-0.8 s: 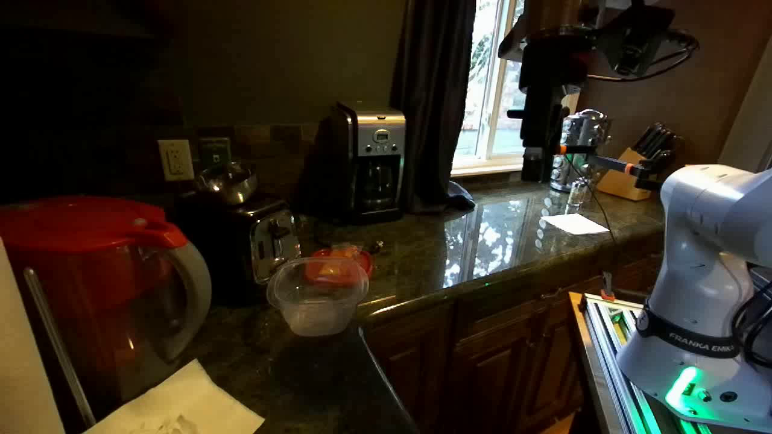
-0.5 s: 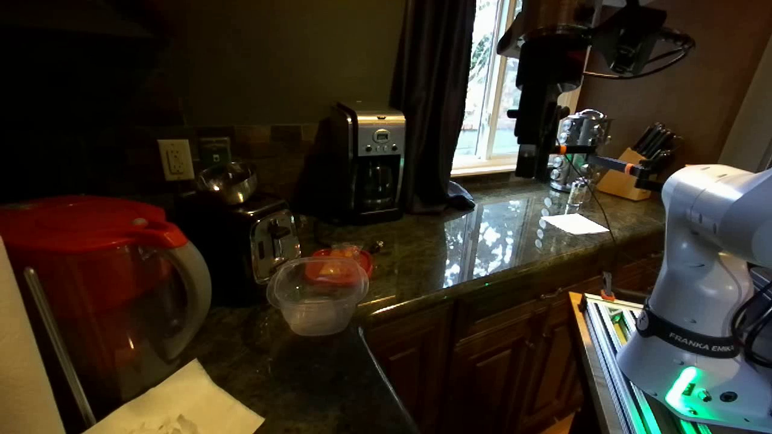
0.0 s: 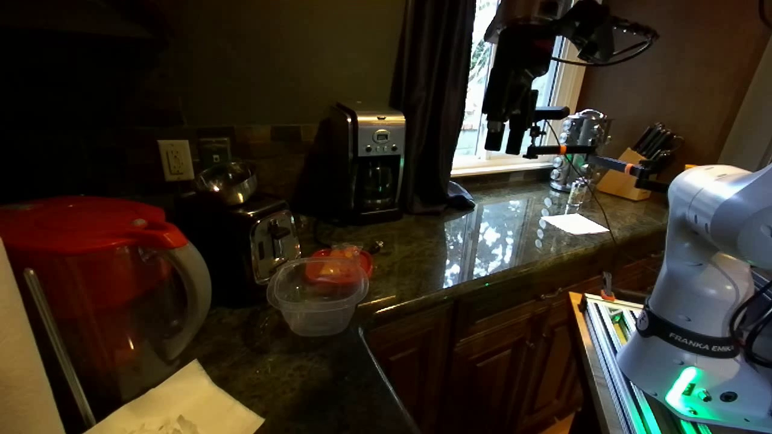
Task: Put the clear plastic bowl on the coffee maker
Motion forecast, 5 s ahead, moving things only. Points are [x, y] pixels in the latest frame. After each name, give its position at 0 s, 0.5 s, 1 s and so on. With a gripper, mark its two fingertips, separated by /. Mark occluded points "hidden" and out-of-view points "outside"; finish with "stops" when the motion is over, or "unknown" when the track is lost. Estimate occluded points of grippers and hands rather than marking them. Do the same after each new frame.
clear plastic bowl: [318, 295] [318, 295] [318, 295] [318, 295] [318, 295] [318, 295] [318, 295] [316, 292] [310, 253] [354, 217] [370, 194]
gripper: [511, 154]/[493, 152] [470, 172]/[440, 165] [436, 226]/[398, 221] [419, 241]/[379, 234] [403, 258]/[361, 249] [397, 272]/[354, 263] [380, 288]/[337, 279] [365, 286]/[348, 284] [353, 248]/[351, 247] [394, 216]/[392, 215] [414, 204]/[411, 202]

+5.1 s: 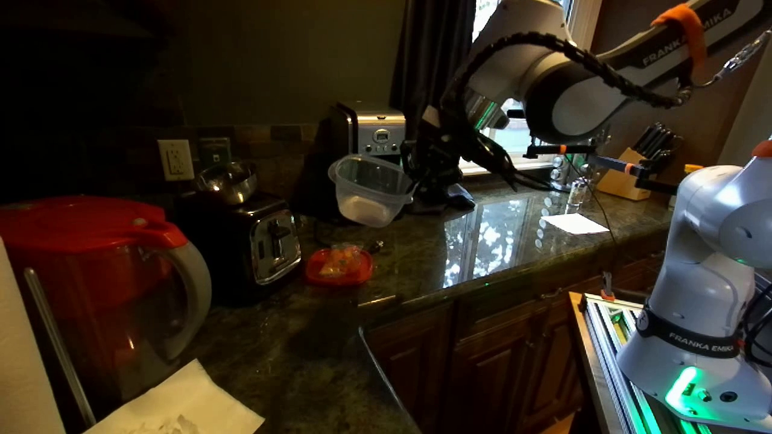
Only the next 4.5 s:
clear plastic bowl: [372, 190] [374, 136] [376, 82] [393, 49] [390, 49] [386, 51] [375, 58] [367, 66] [368, 74] [370, 83]
gripper: [410, 197]/[408, 195] [397, 112]/[396, 110] [392, 89]/[391, 87] [414, 55]/[413, 53] [410, 52]/[409, 51] [399, 56]/[399, 55] [389, 60]/[388, 59] [382, 70]/[381, 69] [383, 78]/[383, 77] [381, 87]/[381, 86]

